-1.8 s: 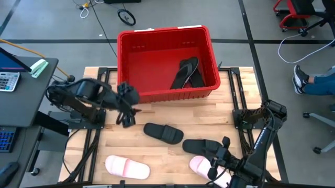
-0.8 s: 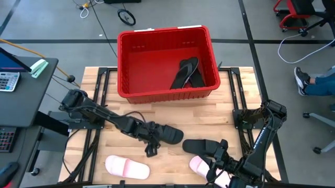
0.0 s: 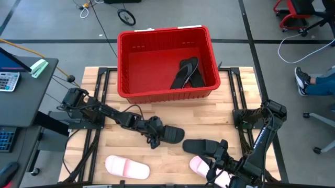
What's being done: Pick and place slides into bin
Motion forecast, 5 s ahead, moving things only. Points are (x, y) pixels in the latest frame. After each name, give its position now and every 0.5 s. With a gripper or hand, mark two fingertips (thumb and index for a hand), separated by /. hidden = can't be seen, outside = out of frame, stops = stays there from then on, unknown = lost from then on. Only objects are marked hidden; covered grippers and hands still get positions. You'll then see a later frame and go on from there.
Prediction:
black slide sandal: (164, 133) (165, 134) (166, 134) (167, 134) (168, 134) (169, 134) (171, 134) (172, 134) (175, 118) (174, 77) (179, 51)
robot's left gripper: (164, 135)/(165, 138) (166, 135)/(167, 138) (168, 136)/(169, 138) (169, 133)/(170, 136) (169, 132)/(171, 134) (168, 130)/(170, 132) (173, 131)/(175, 133) (175, 133)/(175, 134) (176, 124)/(176, 124) (165, 62)/(165, 62) (183, 51)/(183, 51)

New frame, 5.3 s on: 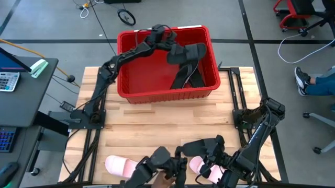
black slide sandal: (186, 54) (180, 57) (181, 61) (181, 60) (180, 59) (173, 55) (166, 57) (160, 62) (144, 64) (139, 63) (140, 67)
human hand: (175, 178)/(163, 172) (173, 174)/(160, 169) (175, 175)/(163, 172) (176, 173)/(164, 170) (175, 171)/(162, 169) (166, 176)/(154, 174) outside outside outside outside outside
robot's left gripper: (188, 51)/(188, 51) (183, 55)/(183, 55) (183, 61)/(183, 61) (182, 59)/(184, 59) (182, 57)/(182, 57) (175, 54)/(175, 54) (168, 58)/(168, 58) (162, 63)/(162, 63) (147, 69)/(147, 69) (140, 69)/(140, 70) (142, 71)/(142, 71)

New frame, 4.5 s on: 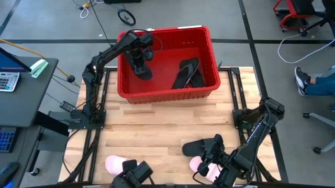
black slide sandal: (139, 63) (140, 67) (141, 71) (142, 74) (141, 76) (141, 78) stops
human hand: outside outside (123, 179)/(111, 178) (123, 179)/(113, 177) (122, 179)/(115, 176) (121, 178)/(116, 174) (121, 178)/(117, 175) (122, 179)/(117, 175) (123, 179)/(119, 174) (124, 179)/(119, 174) outside
robot's left gripper: (140, 69)/(140, 70) (142, 71)/(142, 71) (141, 77)/(141, 77) (140, 79)/(140, 79) (141, 79)/(141, 80) (138, 75)/(138, 79) (136, 76)/(136, 80) (135, 76)/(135, 80) (135, 69)/(134, 73) (140, 57)/(140, 61) (147, 52)/(148, 57)

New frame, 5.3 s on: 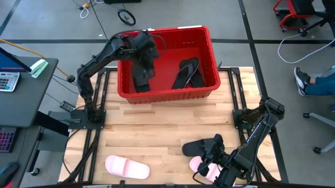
robot's left gripper: (153, 64)/(154, 68) (157, 87)/(158, 92) (158, 104)/(157, 109) (172, 124)/(172, 128) (182, 137)/(182, 141) (177, 146)/(175, 150) (182, 151)/(179, 155) (183, 150)/(180, 155) (186, 149)/(183, 154) (169, 140)/(167, 144) (172, 138)/(170, 141)
robot's right gripper: (193, 149)/(195, 145) (193, 149)/(195, 145) (194, 149)/(196, 146) (197, 154)/(199, 150) (199, 150)/(201, 146) (198, 148)/(200, 145) (197, 146)/(199, 143) (196, 145)/(198, 141) (195, 138)/(198, 135) (208, 156)/(210, 153) (208, 155)/(211, 153)

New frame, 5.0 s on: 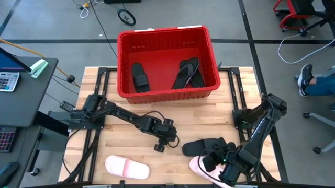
black slide sandal: (203, 147) (203, 147) (190, 147) (189, 147) (189, 147) (189, 147) (189, 147) (190, 147) (190, 147) (188, 137) (187, 119)
robot's left gripper: (172, 138)/(170, 141) (172, 140)/(171, 143) (172, 139)/(170, 142) (172, 142)/(171, 145) (172, 153)/(171, 157) (171, 153)/(171, 156) (171, 149)/(170, 151) (171, 149)/(170, 151) (171, 149)/(170, 150) (168, 147)/(168, 149) (173, 135)/(172, 137)
robot's right gripper: (208, 155)/(211, 153) (216, 151)/(219, 150) (201, 148)/(204, 148) (198, 146)/(201, 145) (199, 147)/(202, 146) (200, 149)/(203, 148) (203, 148)/(206, 147) (201, 149)/(203, 149) (197, 151)/(199, 150) (193, 145)/(193, 145) (196, 125)/(196, 124)

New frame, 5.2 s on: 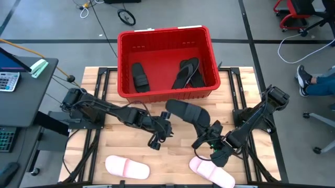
black slide sandal: (187, 112) (187, 101) (186, 96) (184, 97) (182, 98) (182, 99) (182, 100) (182, 101) (178, 97) (167, 87) (151, 69)
robot's left gripper: (173, 134)/(173, 136) (176, 125)/(175, 128) (157, 105)/(156, 108) (160, 98)/(158, 104) (177, 102)/(174, 109) (177, 109)/(174, 115) (177, 113)/(173, 119) (177, 114)/(174, 119) (177, 112)/(176, 112) (167, 95)/(167, 95) (148, 74)/(147, 74)
robot's right gripper: (193, 120)/(193, 120) (189, 108)/(189, 108) (189, 105)/(189, 105) (184, 109)/(184, 109) (183, 110)/(183, 109) (182, 111)/(182, 111) (185, 112)/(185, 112) (184, 112)/(184, 111) (181, 112)/(182, 110) (184, 125)/(187, 120) (186, 131)/(189, 126)

